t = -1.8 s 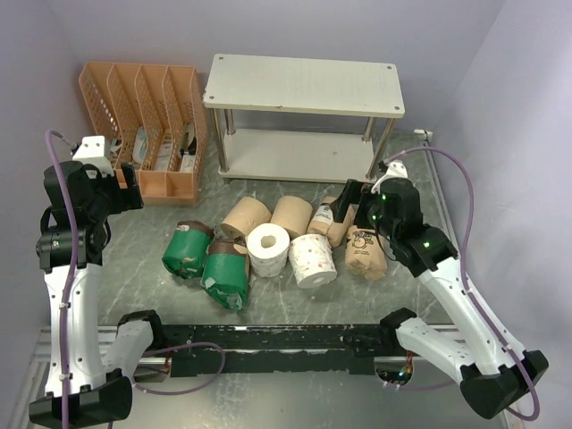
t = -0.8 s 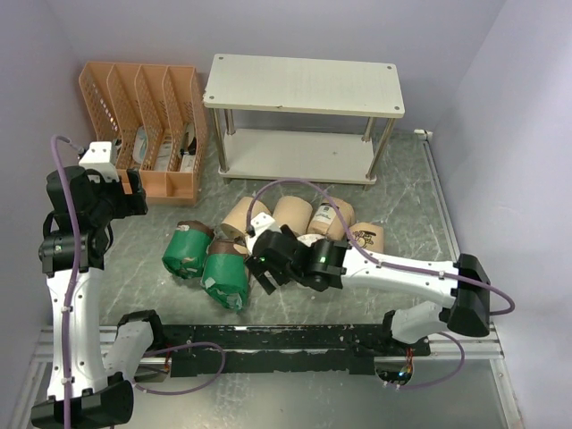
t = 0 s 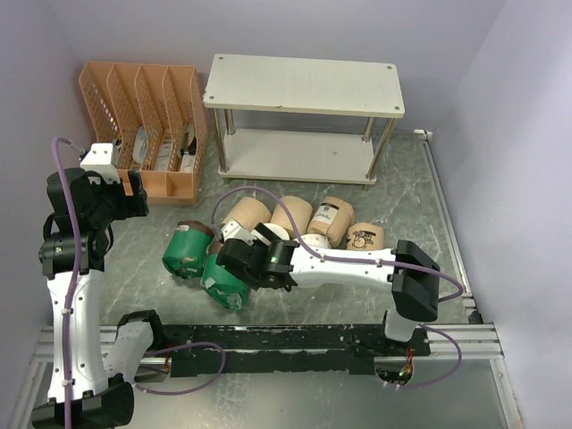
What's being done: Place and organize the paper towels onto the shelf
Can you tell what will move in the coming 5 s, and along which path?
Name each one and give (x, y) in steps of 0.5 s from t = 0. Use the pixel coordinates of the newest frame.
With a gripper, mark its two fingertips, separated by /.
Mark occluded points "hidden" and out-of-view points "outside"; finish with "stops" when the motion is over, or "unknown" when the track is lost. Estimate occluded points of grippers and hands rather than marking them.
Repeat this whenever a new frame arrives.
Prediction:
white patterned paper roll: (267, 249) (267, 249) (268, 250) (269, 239) (273, 192) (267, 170) (261, 149) (257, 147) (253, 147) stops
robot's left gripper: (109, 193)/(145, 192) (109, 194)/(146, 193) (109, 194)/(146, 193) (110, 194)/(146, 193) (110, 194)/(147, 193) (113, 194)/(147, 193) (119, 194)/(152, 194) (117, 195)/(150, 194) (118, 193)/(151, 191) (119, 191)/(152, 190) (126, 190)/(157, 190)
robot's right gripper: (256, 269)/(275, 246) (252, 264)/(270, 240) (256, 256)/(263, 246) (263, 251)/(265, 248) (260, 195)/(265, 192) (256, 151)/(260, 147) (248, 153)/(252, 149) (243, 156)/(246, 152) (232, 153)/(252, 137) (237, 182)/(265, 168) (273, 247)/(303, 249)

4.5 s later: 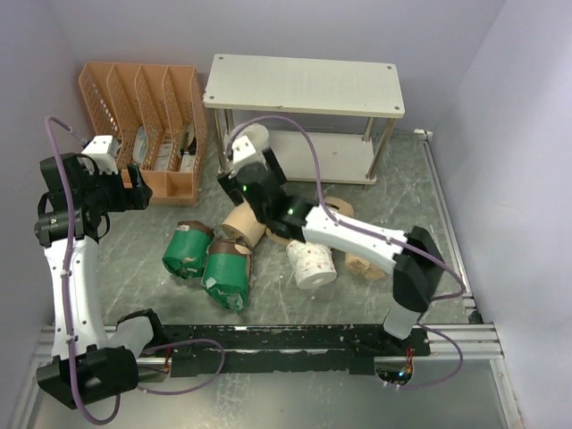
white patterned paper roll: (311, 262) (311, 262) (311, 262) (311, 262) (310, 259) (300, 256) (292, 246) (291, 231) (290, 214) (293, 193) (291, 170)
robot's right gripper: (237, 181)/(265, 167) (273, 247)/(303, 249) (297, 274)/(324, 282) (307, 277)/(332, 285) (304, 265)/(326, 275) (305, 261)/(305, 262) (278, 269)/(280, 270) (274, 253)/(276, 254) (290, 222)/(292, 223) (292, 205)/(293, 204) (295, 161)/(295, 159)

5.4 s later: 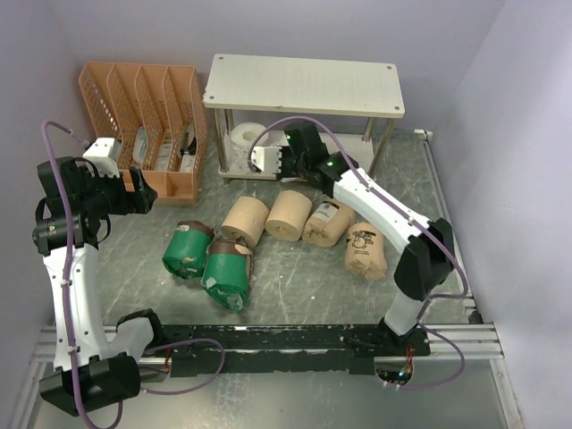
white patterned paper roll: (290, 152) (291, 152) (289, 147) (284, 144) stops
tan unwrapped paper roll: (289, 215) (289, 215) (289, 215) (289, 215) (289, 215) (289, 215) (289, 215) (288, 215) (284, 218) (281, 216) (292, 191)
robot's right gripper: (293, 157)/(293, 155) (289, 158)/(289, 156) (284, 149)/(284, 147) (272, 155)/(269, 125) (231, 180)/(254, 152) (267, 249)/(291, 228) (276, 234)/(293, 221) (281, 212)/(290, 206) (289, 213)/(290, 213) (282, 213)/(282, 213) (299, 192)/(299, 192)

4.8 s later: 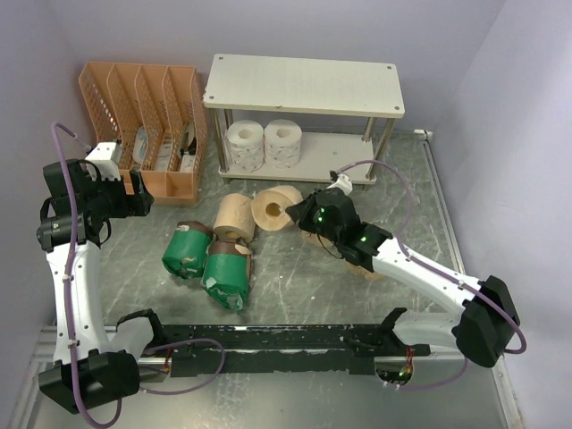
tan unwrapped paper roll: (276, 208) (317, 164) (314, 147) (316, 145) stops
robot's right gripper: (290, 209)/(291, 209) (324, 175)/(324, 175) (321, 157)/(321, 157) (325, 153)/(325, 153) (321, 133)/(323, 160) (276, 175)/(296, 190) (224, 212)/(249, 200) (233, 223)/(255, 205) (227, 232)/(245, 215) (227, 227)/(237, 216) (234, 220)/(234, 220)

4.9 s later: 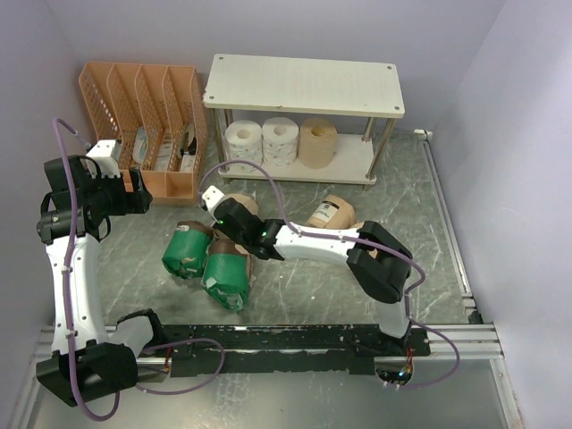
tan unwrapped paper roll: (236, 218) (262, 199) (297, 179) (335, 163) (351, 149) (352, 142) stops
robot's right gripper: (233, 220)/(233, 220) (263, 197)/(263, 197) (308, 188)/(308, 188) (352, 177)/(352, 177) (363, 160)/(363, 160) (362, 147)/(362, 148) (362, 135)/(359, 155) (337, 138)/(348, 161) (283, 203)/(312, 200) (271, 232)/(299, 220) (318, 236)/(348, 227)

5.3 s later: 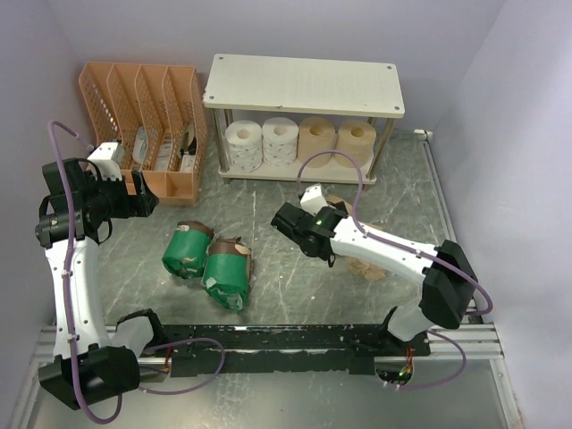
brown-wrapped roll with white label: (329, 221) (329, 220) (330, 219) (326, 215) (313, 208) (298, 212) (295, 234) (302, 227) (305, 229) (316, 230) (319, 230)
robot's right gripper: (321, 241)/(349, 232) (319, 233)/(334, 225) (323, 225)/(332, 221) (322, 221)/(322, 221) (326, 189)/(326, 189) (306, 197)/(306, 197) (296, 220)/(296, 220) (313, 213)/(318, 216) (318, 217)/(334, 223) (333, 221)/(353, 229) (328, 213)/(353, 223)

